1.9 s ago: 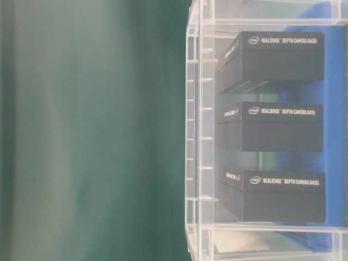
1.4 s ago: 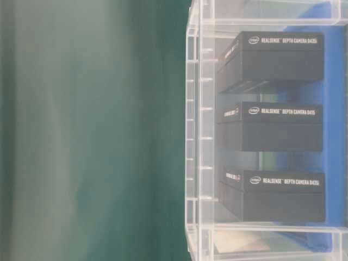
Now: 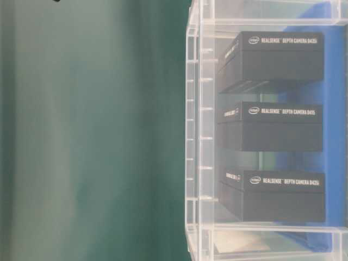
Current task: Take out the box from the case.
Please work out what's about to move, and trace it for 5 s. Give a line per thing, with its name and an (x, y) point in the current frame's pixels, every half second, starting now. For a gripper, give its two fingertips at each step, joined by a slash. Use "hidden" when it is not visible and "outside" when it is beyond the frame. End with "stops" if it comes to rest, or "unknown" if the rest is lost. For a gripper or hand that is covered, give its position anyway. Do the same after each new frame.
right gripper: outside (168, 16)/(172, 0) (170, 47)/(174, 15) (173, 91)/(178, 42) (176, 122)/(182, 73) (181, 146)/(187, 96) (185, 152)/(191, 102) (186, 152)/(192, 102) (190, 152)/(195, 102) (206, 153)/(210, 102) (220, 151)/(222, 101)

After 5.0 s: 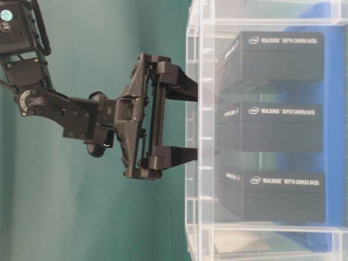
black RealSense D415 box: (271, 126) (271, 126) (271, 126) (271, 126) (271, 126) (267, 125) (244, 124) (198, 119) (152, 115) (129, 112) (129, 111)
right gripper: (221, 151)/(223, 101) (235, 152)/(237, 102) (245, 152)/(247, 102) (252, 152)/(254, 103) (255, 151)/(257, 103) (251, 150)/(252, 105) (229, 150)/(230, 104) (183, 146)/(184, 98) (137, 142)/(138, 93) (113, 139)/(115, 90) (113, 139)/(115, 89)

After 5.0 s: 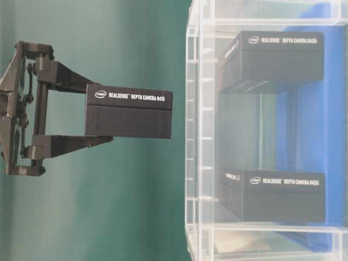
black RealSense D415 box: (129, 111) (129, 112) (128, 114) (123, 115) (118, 110) (116, 98) (152, 87) (250, 83) (319, 89) (335, 91) (343, 93)
right gripper: (113, 139)/(115, 89) (113, 139)/(115, 90) (112, 142)/(113, 91) (104, 147)/(107, 90) (96, 153)/(101, 82) (92, 155)/(100, 63) (127, 153)/(134, 50) (220, 155)/(224, 54) (329, 155)/(330, 54) (347, 155)/(347, 55) (347, 155)/(347, 56)

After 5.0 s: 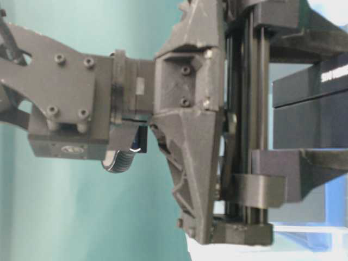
black RealSense D415 box: (343, 92) (343, 101) (343, 115) (340, 115) stops
right gripper: (347, 155)/(347, 56) (347, 166)/(347, 65) (347, 163)/(347, 47) (297, 159)/(302, 45) (182, 153)/(195, 48) (107, 136)/(119, 38) (134, 97)/(136, 2) outside outside outside outside

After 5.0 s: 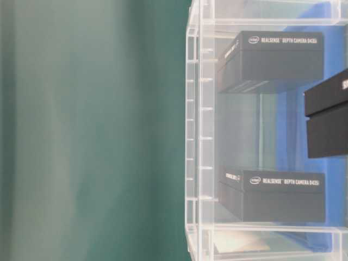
left gripper: outside outside outside (128, 227)/(138, 260) (133, 193)/(143, 239) (143, 168)/(150, 223) (146, 166)/(153, 221) (150, 164)/(155, 220) (166, 163)/(169, 218) (184, 161)/(185, 216) (195, 159)/(196, 214)

